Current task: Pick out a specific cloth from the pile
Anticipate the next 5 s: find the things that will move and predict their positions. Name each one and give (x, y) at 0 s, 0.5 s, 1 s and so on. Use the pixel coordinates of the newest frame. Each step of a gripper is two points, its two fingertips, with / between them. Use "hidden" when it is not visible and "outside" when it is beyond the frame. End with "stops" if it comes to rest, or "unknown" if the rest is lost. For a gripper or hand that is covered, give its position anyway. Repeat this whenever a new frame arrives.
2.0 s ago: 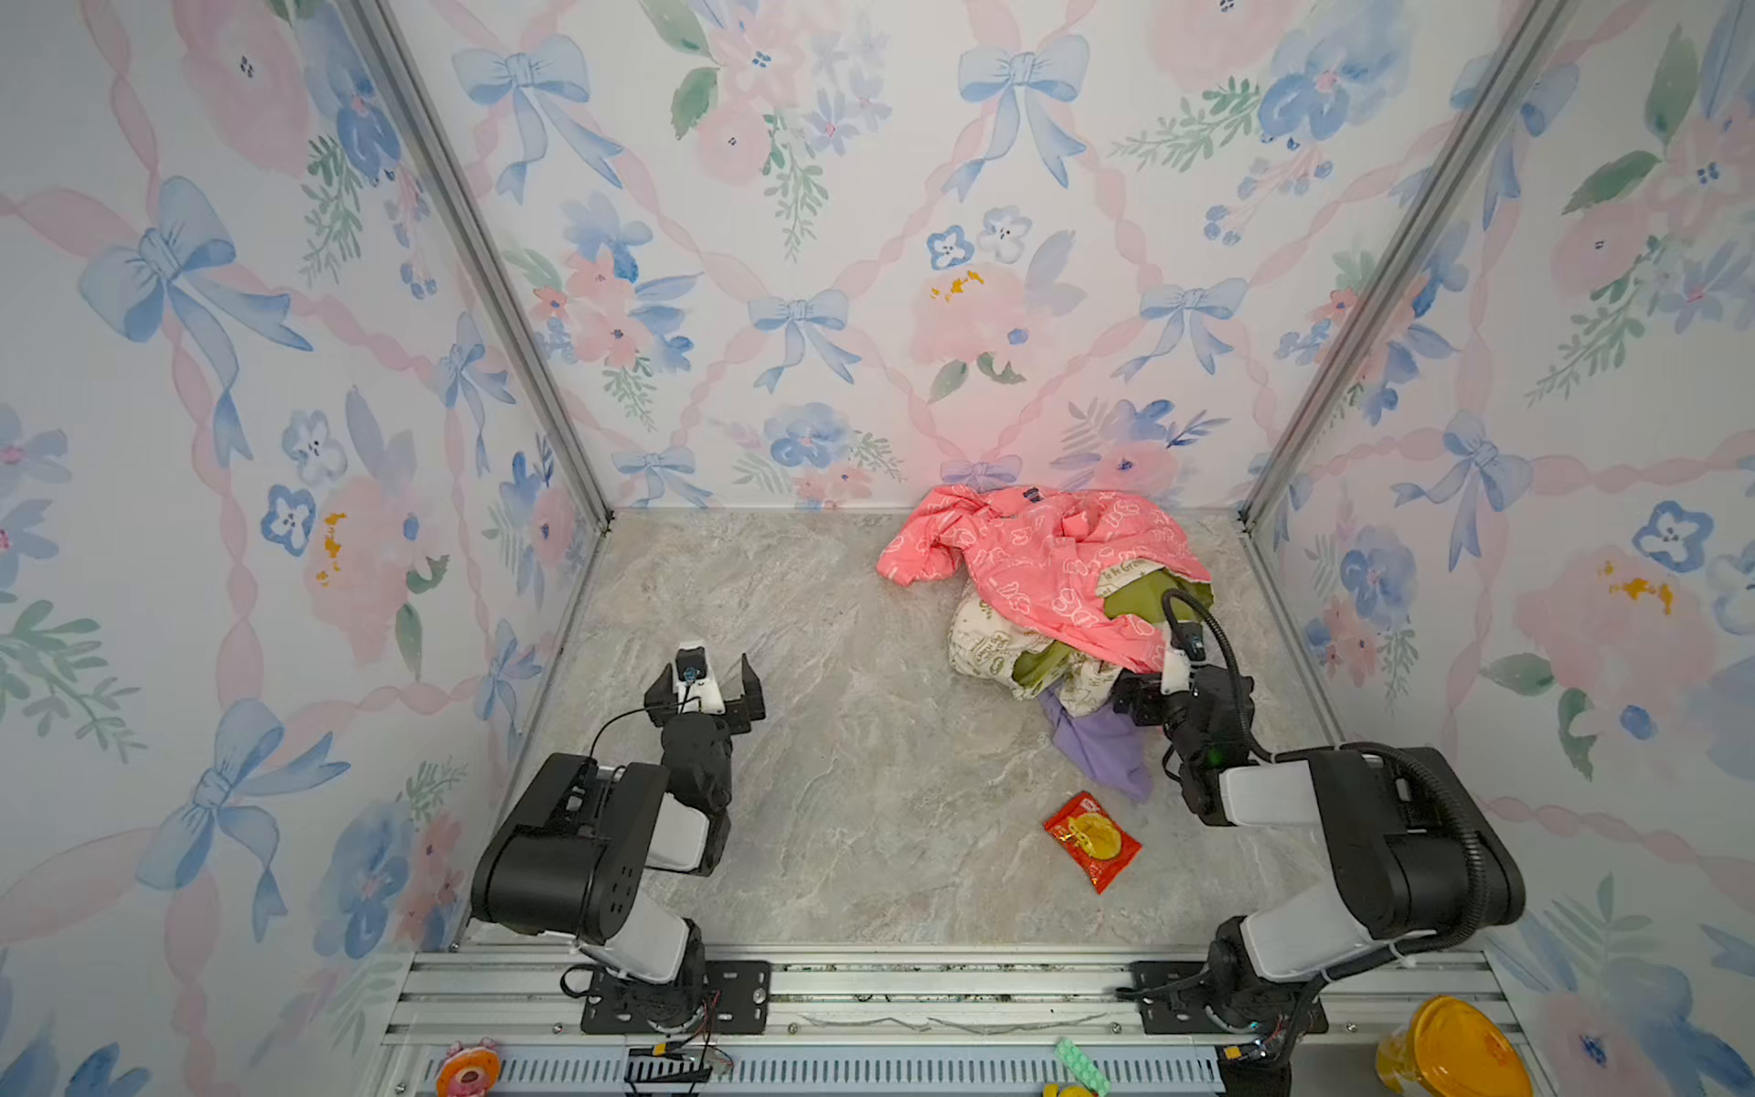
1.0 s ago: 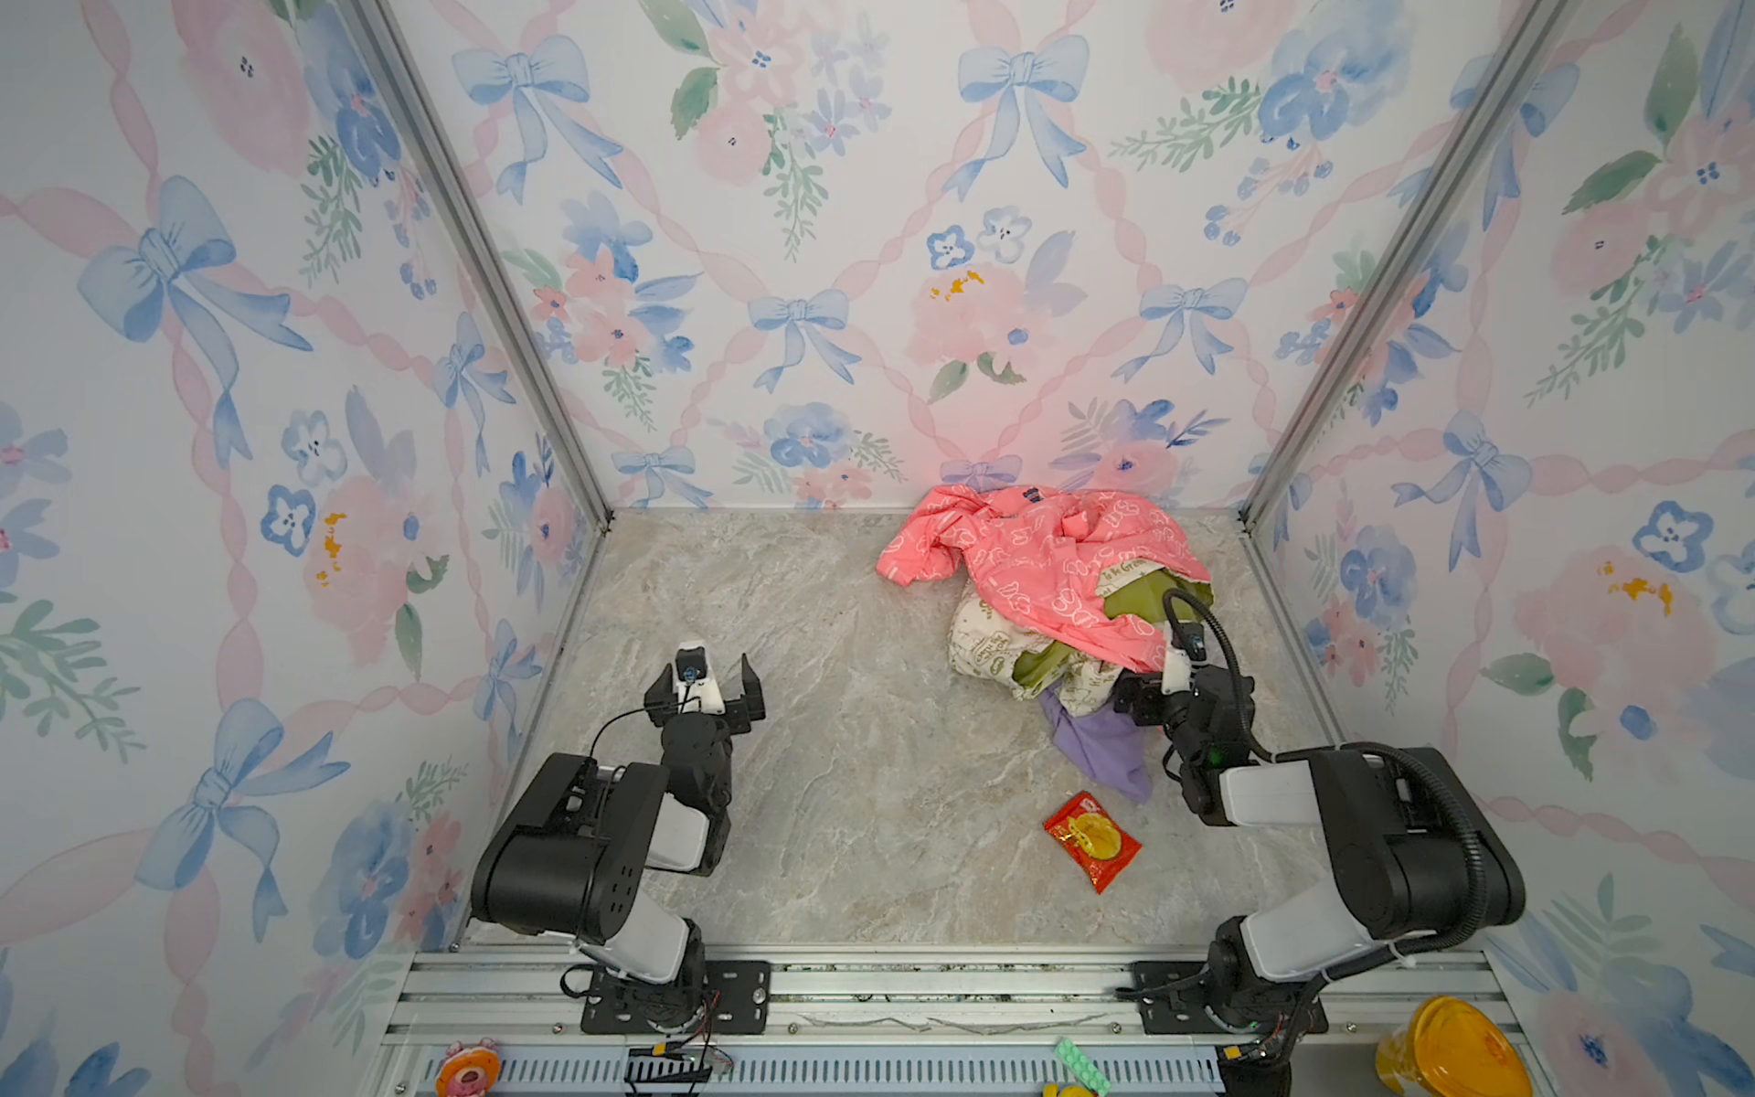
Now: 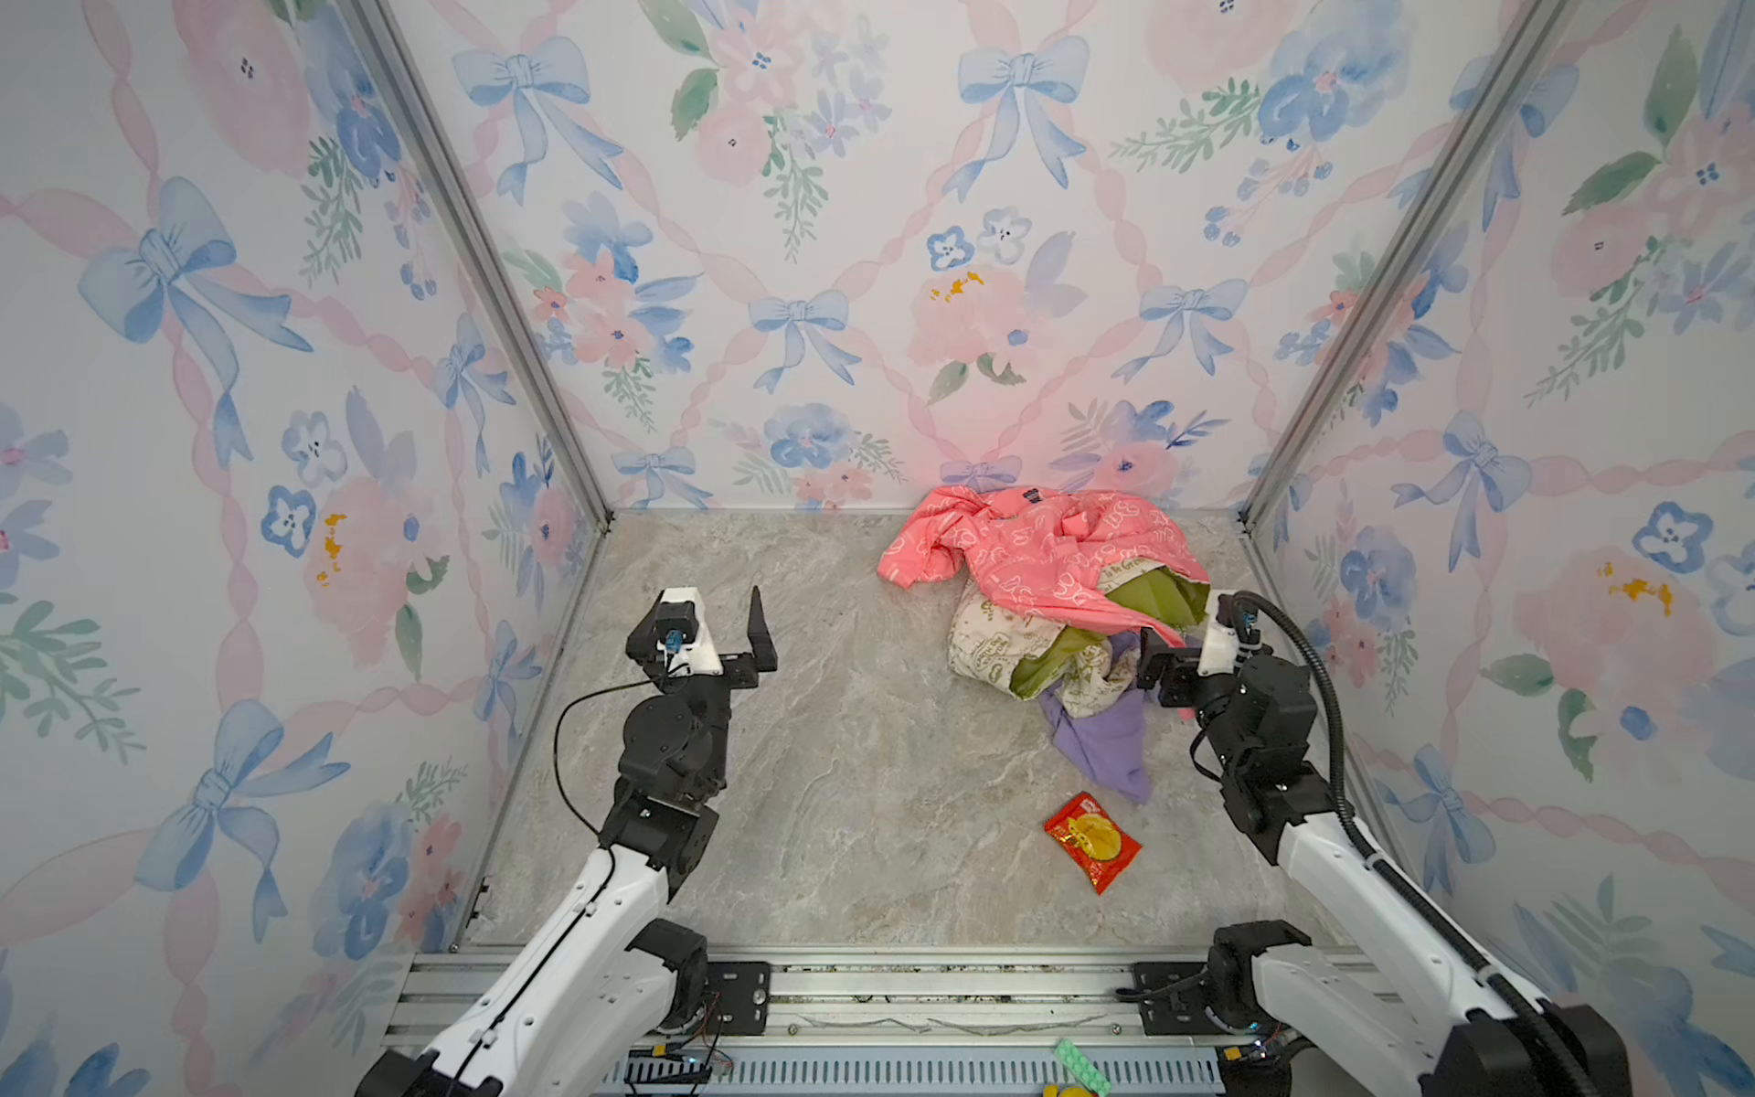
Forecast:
purple cloth: (1111, 719) (1111, 719) (1111, 719) (1111, 719) (1111, 717) (1117, 708) (1130, 690) (1151, 665) (1197, 633) (1201, 558) (1047, 569)
cream patterned cloth: (1034, 647) (1034, 647) (1034, 647) (1034, 647) (1034, 647) (1035, 645) (1038, 639) (1048, 630) (1058, 638) (1058, 644) (1055, 696)
olive green cloth: (1113, 623) (1113, 623) (1113, 623) (1113, 623) (1113, 623) (1111, 622) (1101, 620) (1061, 627) (1044, 653) (1040, 665) (1059, 662)
robot's left gripper: (668, 592)/(755, 590) (701, 632)/(786, 662) (734, 656)/(810, 695) (730, 665)/(806, 700) (724, 668)/(800, 700) stops
robot's right gripper: (1143, 627)/(1217, 628) (1183, 631)/(1265, 642) (1111, 690)/(1166, 686) (1098, 731)/(1144, 734) (1101, 750)/(1134, 756) (1124, 758)/(1125, 758) (1145, 691)/(1146, 691) (1184, 572)/(1187, 573) (1246, 471)/(1248, 472) (1264, 353)/(1266, 354) (957, 363)/(959, 362)

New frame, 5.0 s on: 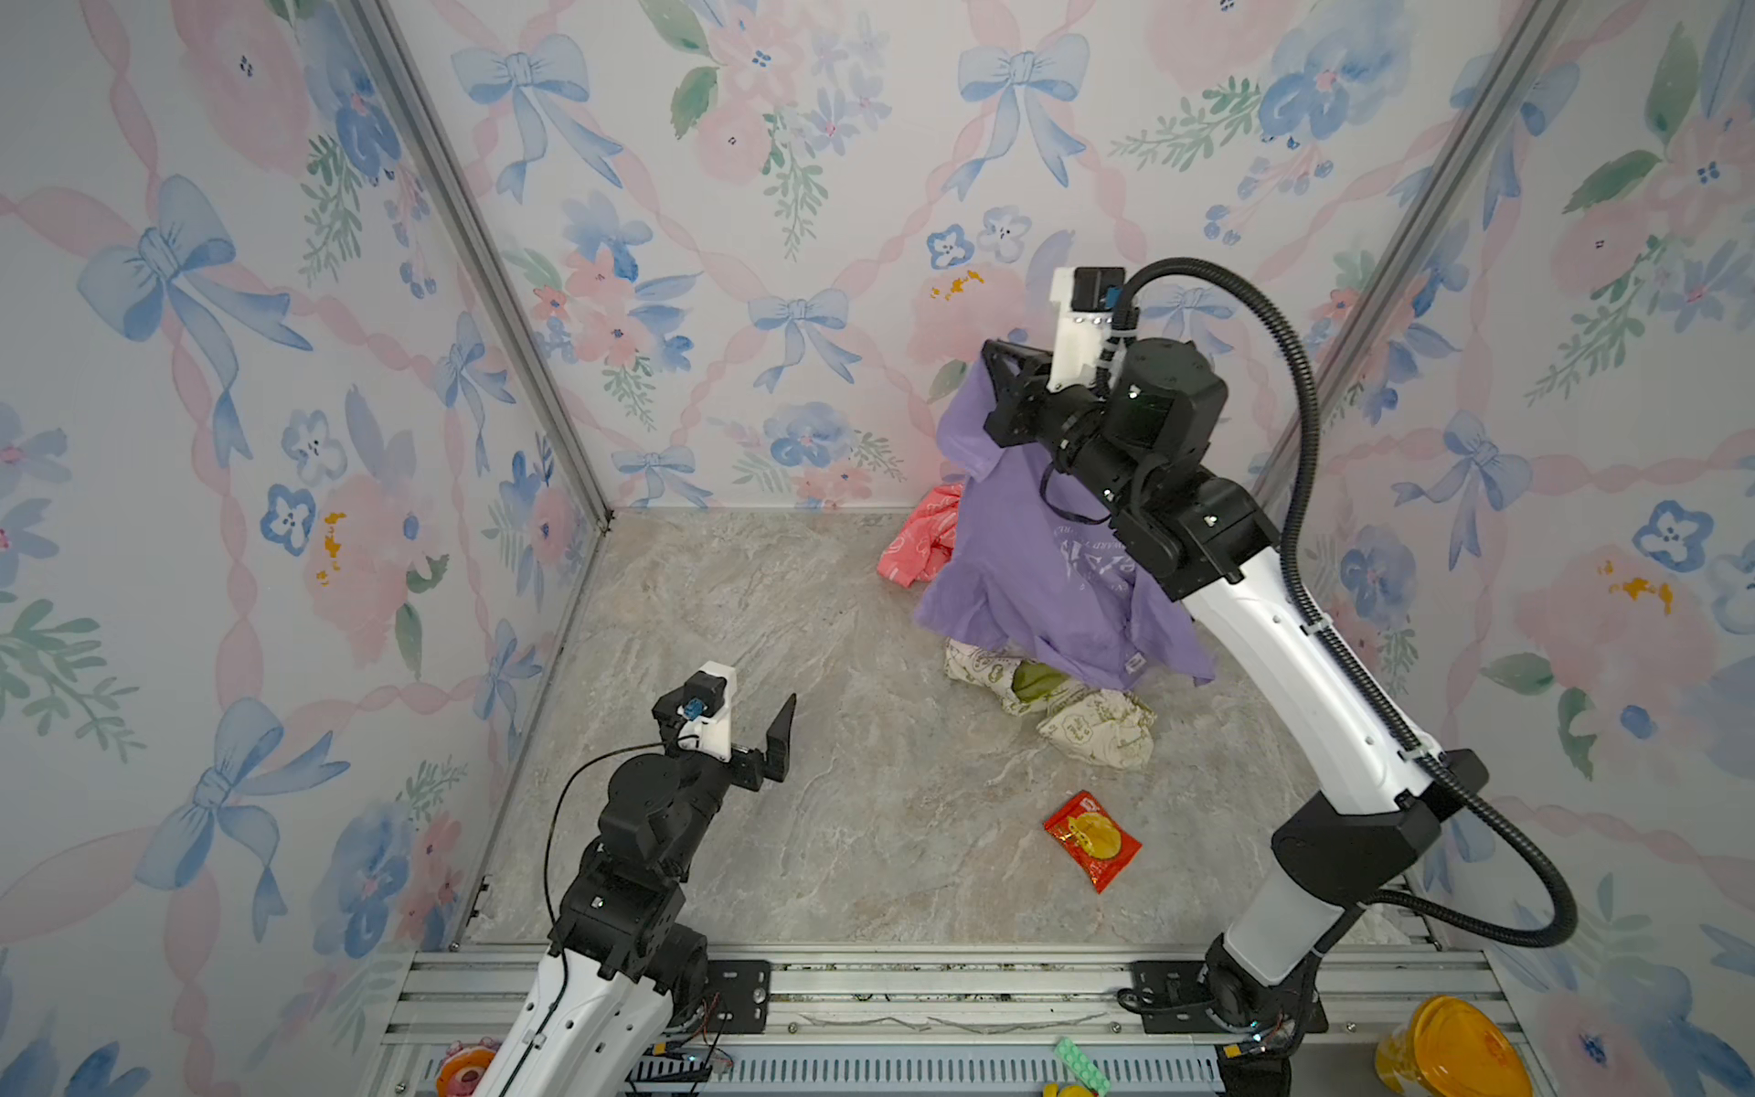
purple cloth: (1053, 562) (960, 661) (960, 661) (960, 661) (960, 661) (960, 658) (955, 656) (930, 663) (912, 682) (906, 690) (898, 693)
olive green cloth: (1056, 664) (1105, 644) stops
robot's left gripper: (715, 674)/(792, 698) (714, 675)/(792, 699) (753, 672)/(823, 707) (766, 668)/(830, 701) (763, 689)/(819, 708) (775, 694)/(829, 710) (803, 694)/(852, 715) (844, 700)/(887, 718) (862, 709)/(902, 722) (868, 706)/(878, 709) (854, 705)/(856, 705)
robot's right gripper: (985, 347)/(987, 347) (818, 615)/(869, 565) (1047, 562)/(1122, 557) (1085, 657)/(1140, 668) (1107, 685)/(1122, 688) (1123, 666)/(1125, 667) (1091, 613)/(1093, 613) (952, 627)/(953, 627) (891, 678)/(893, 677) (846, 694)/(847, 693) (859, 688)/(885, 670)

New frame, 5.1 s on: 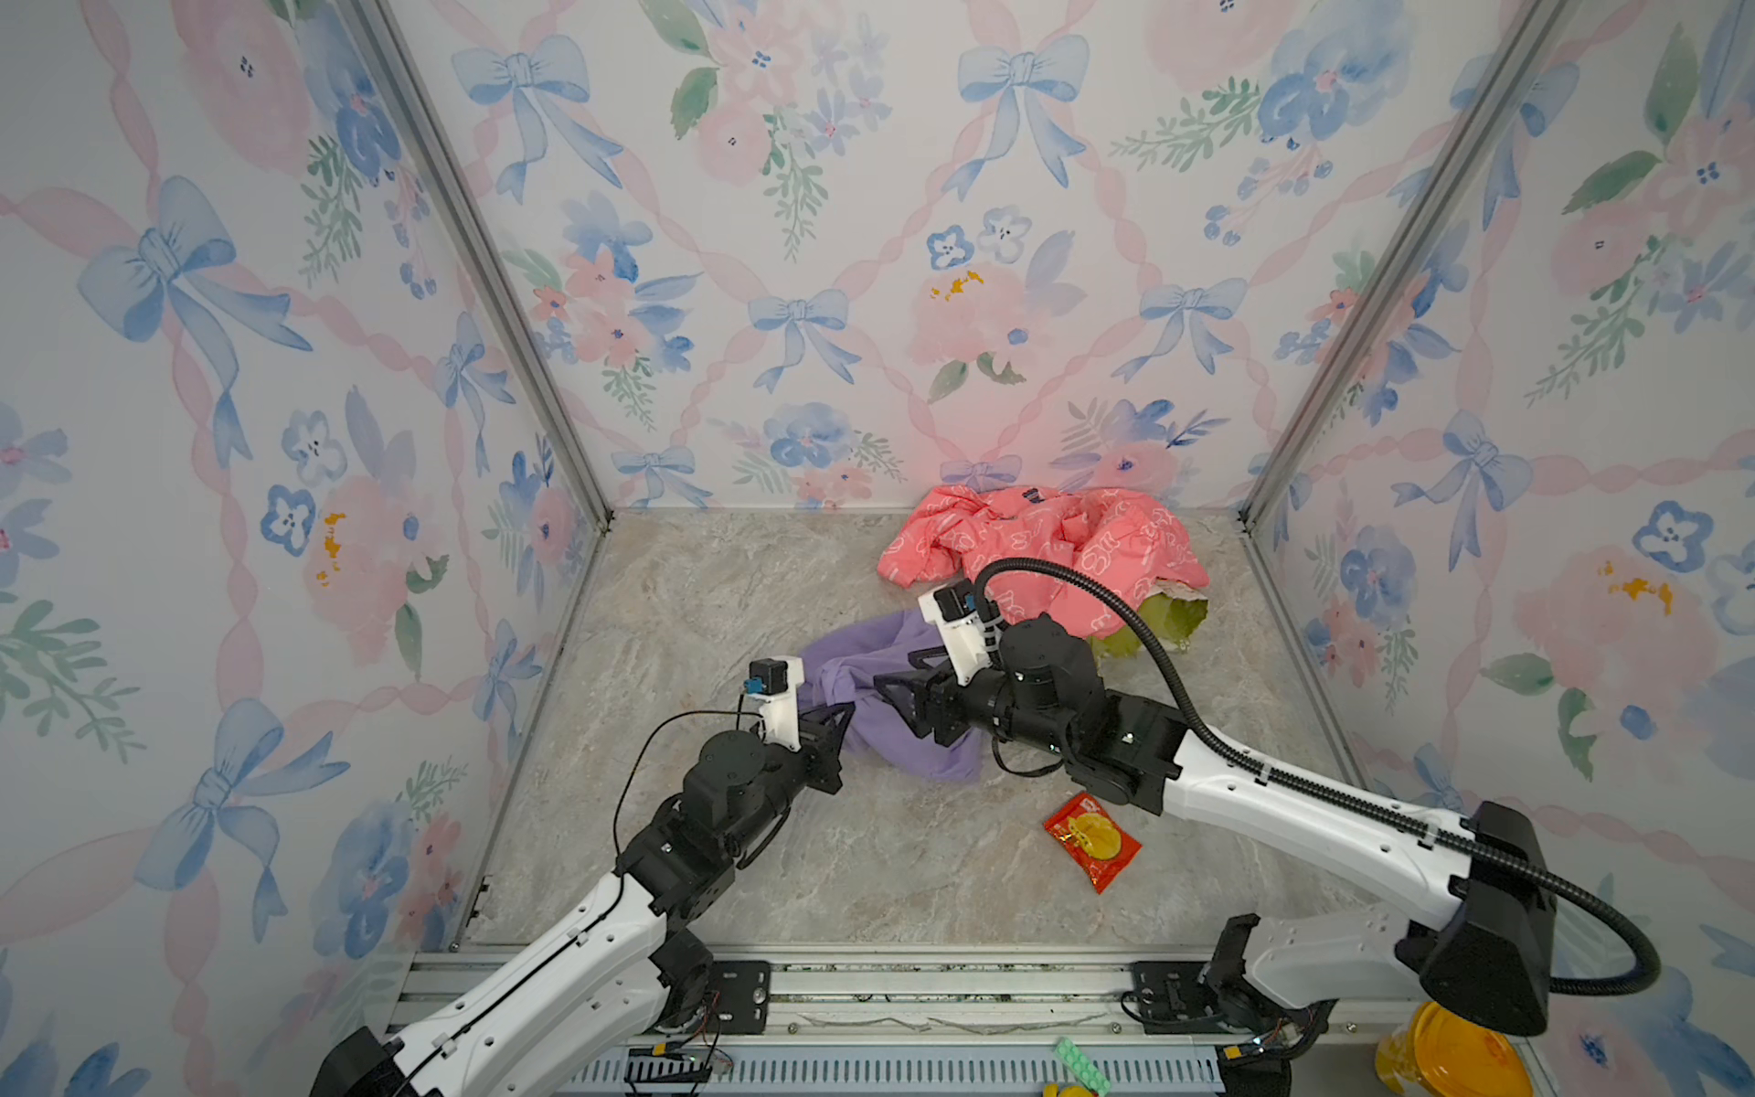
purple cloth: (897, 694) (819, 660) (747, 535) (756, 519) (758, 628) (755, 635) (748, 642) stops
robot's left gripper: (847, 702)/(850, 703) (778, 568)/(781, 568) (721, 329)/(725, 329) (670, 406)/(674, 406) (684, 621)/(687, 620) (698, 704)/(701, 703) (648, 704)/(694, 677) (646, 653)/(713, 618) (704, 661)/(766, 633) (716, 716)/(771, 685) (664, 653)/(728, 623)
robot's right gripper: (874, 683)/(908, 659) (933, 683)/(990, 652) (969, 677)/(1033, 648) (993, 683)/(1058, 656) (994, 692)/(1058, 666) (986, 699)/(1049, 674) (982, 699)/(1044, 674) (982, 684)/(1044, 659) (1009, 678)/(1073, 657) (1019, 681)/(1084, 664) (1071, 672)/(1142, 666)

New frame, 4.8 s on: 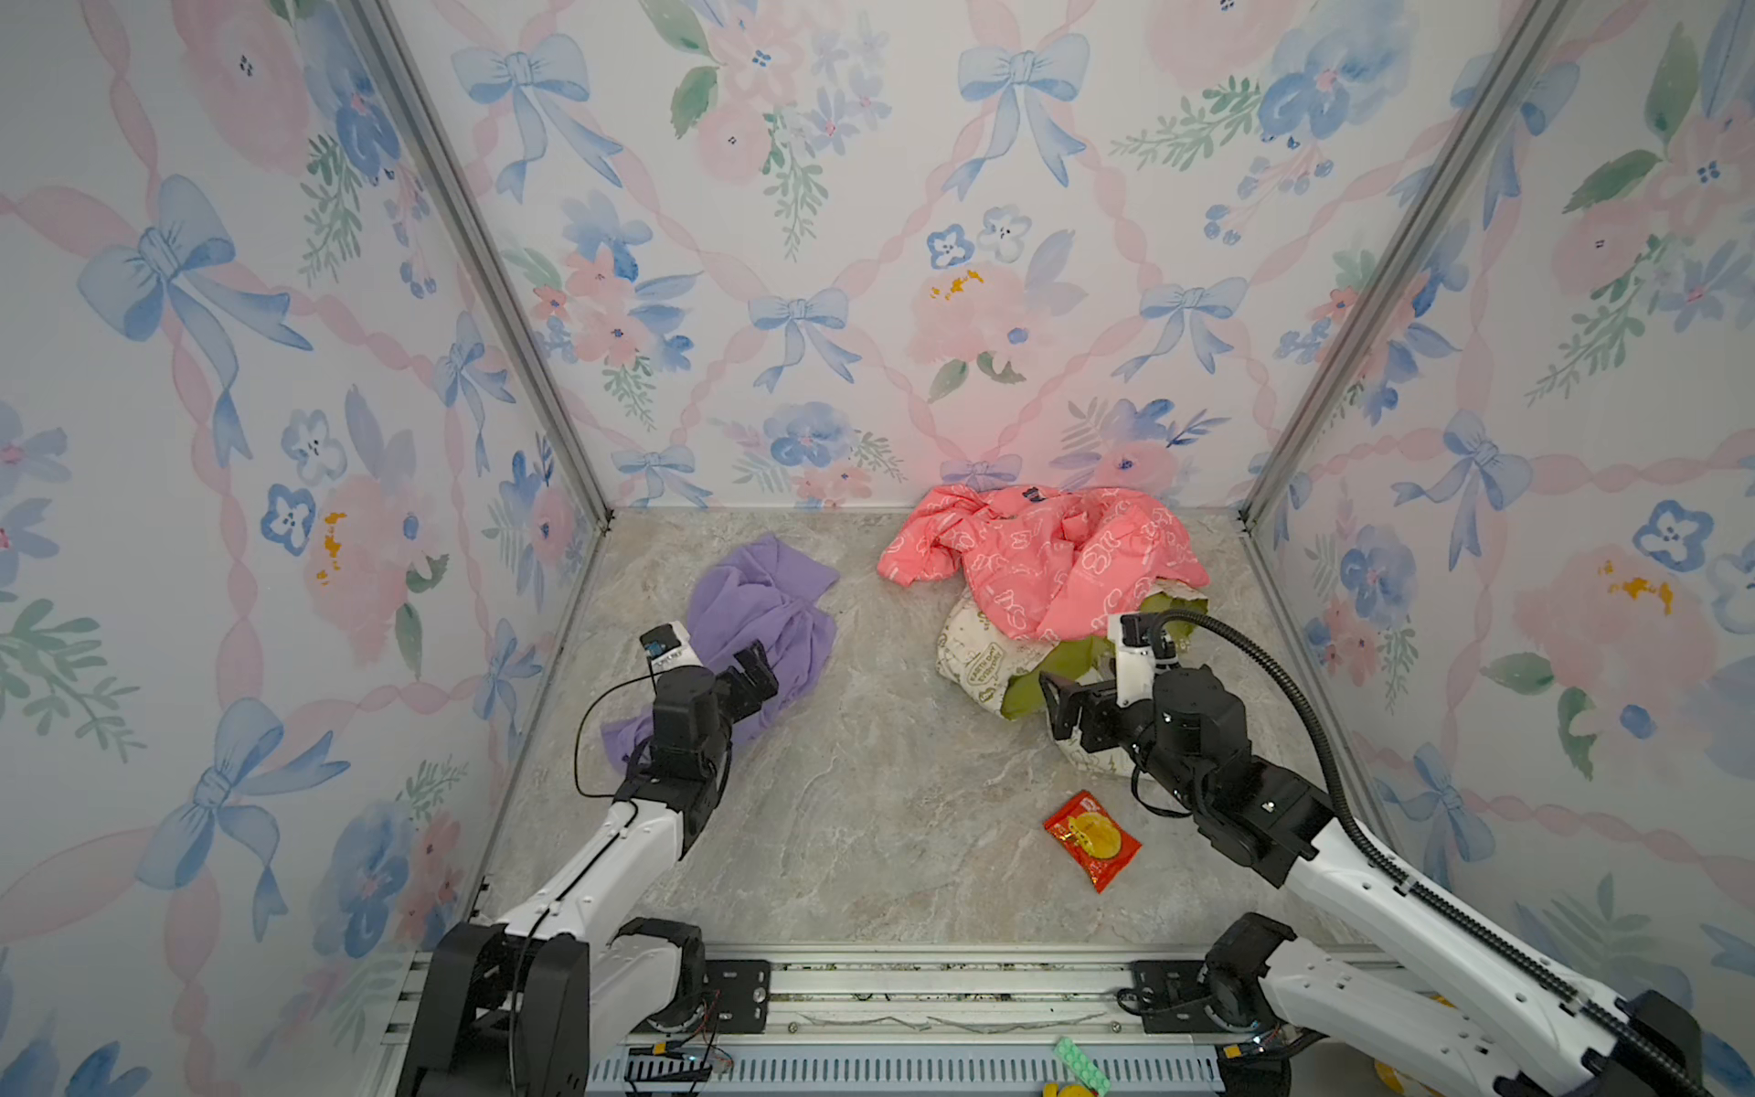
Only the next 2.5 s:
robot's left gripper: (700, 676)/(758, 645) (627, 694)/(696, 661) (637, 707)/(710, 684) (663, 689)/(736, 678) (666, 682)/(739, 673) (668, 671)/(741, 661)
robot's right gripper: (1042, 676)/(1110, 663) (1155, 681)/(1232, 698) (1160, 689)/(1237, 701) (1124, 676)/(1195, 671) (1105, 671)/(1174, 659) (1115, 660)/(1182, 655)

